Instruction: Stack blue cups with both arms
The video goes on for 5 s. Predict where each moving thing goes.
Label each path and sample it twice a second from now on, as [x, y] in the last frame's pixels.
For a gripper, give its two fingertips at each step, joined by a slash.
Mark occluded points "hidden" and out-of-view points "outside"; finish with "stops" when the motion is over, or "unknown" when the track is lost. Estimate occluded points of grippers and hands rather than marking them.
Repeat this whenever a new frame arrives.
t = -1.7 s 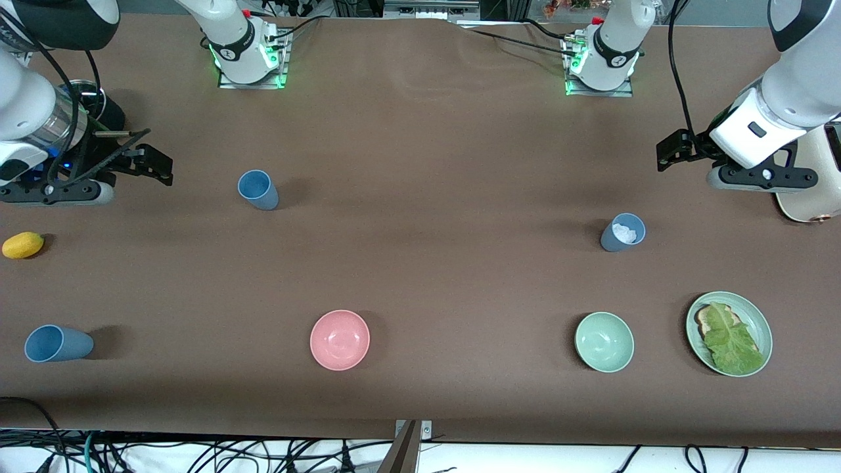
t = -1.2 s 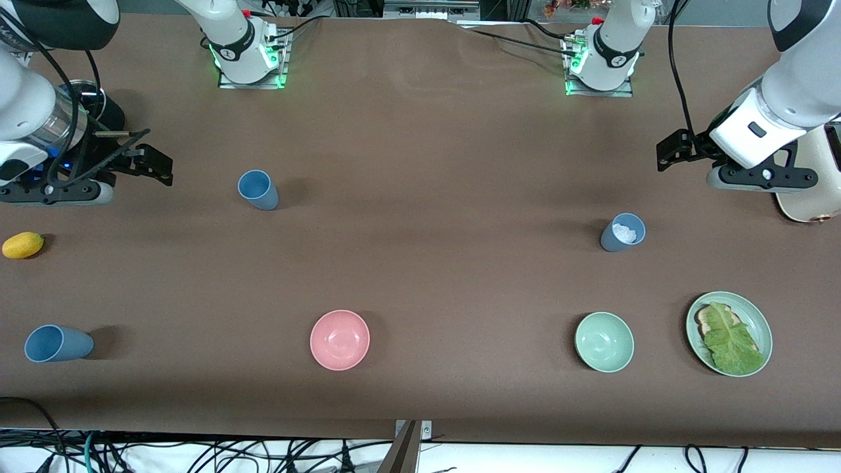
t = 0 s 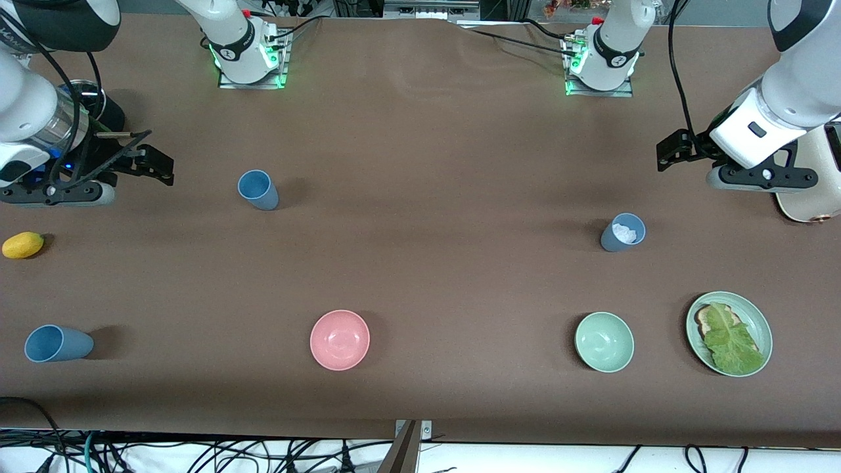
blue cup with white contents: [623, 233] [623, 233] [623, 233] [623, 233] [623, 233] [623, 233] [600, 228] [572, 223] [541, 217] [497, 212] [453, 207]
robot's left gripper: [661, 165]/[711, 169] [661, 165]/[711, 169] [661, 165]/[711, 169] [662, 166]/[712, 169] [660, 188]/[705, 190] [651, 224]/[692, 228] [634, 234]/[659, 238] [637, 234]/[637, 235] [550, 211]/[551, 211] [468, 201]/[469, 201] [455, 206]/[474, 206]
robot's right gripper: [118, 182]/[170, 181] [119, 182]/[170, 181] [119, 182]/[171, 181] [119, 182]/[171, 181] [119, 182]/[171, 181] [120, 183]/[171, 182] [118, 184]/[169, 184] [114, 184]/[165, 184] [115, 182]/[166, 180] [161, 187]/[204, 180] [196, 171]/[233, 164]

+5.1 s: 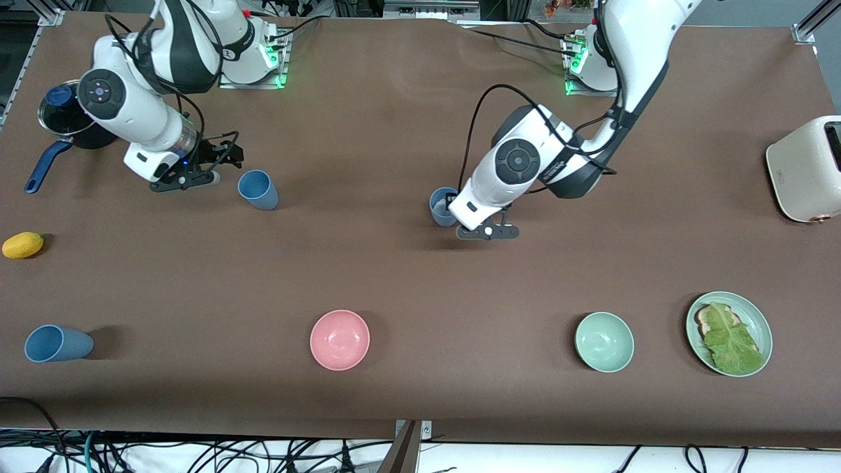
empty blue cup: [258, 189] [258, 189] [261, 187] [266, 187] [312, 186] [402, 182] [454, 185] [456, 190] [453, 193] stops
robot's left gripper: [456, 207]/[481, 208] [511, 204]/[554, 204] [624, 194]/[675, 200] [665, 180]/[716, 189] [671, 167]/[722, 173] [671, 167]/[721, 173] [671, 167]/[721, 173] [669, 174]/[719, 180] [663, 181]/[713, 187] stops
robot's right gripper: [200, 171]/[237, 165] [220, 183]/[254, 177] [235, 186]/[251, 183] [248, 188]/[249, 188] [283, 187]/[285, 187] [388, 177]/[390, 177] [445, 177]/[447, 177] [438, 180]/[440, 181] [435, 182]/[438, 183] stops

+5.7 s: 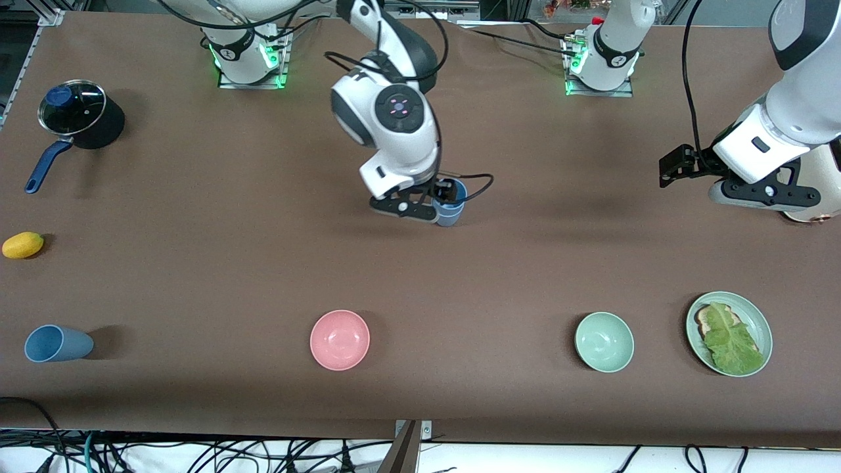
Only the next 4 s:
robot's right gripper: [402, 193]/[440, 200] [294, 216]/[339, 217] [172, 193]/[222, 192] [133, 185]/[182, 186] [130, 182]/[180, 183] [111, 185]/[161, 189] [100, 186]/[150, 191] [86, 187]/[138, 193] [88, 187]/[141, 192]

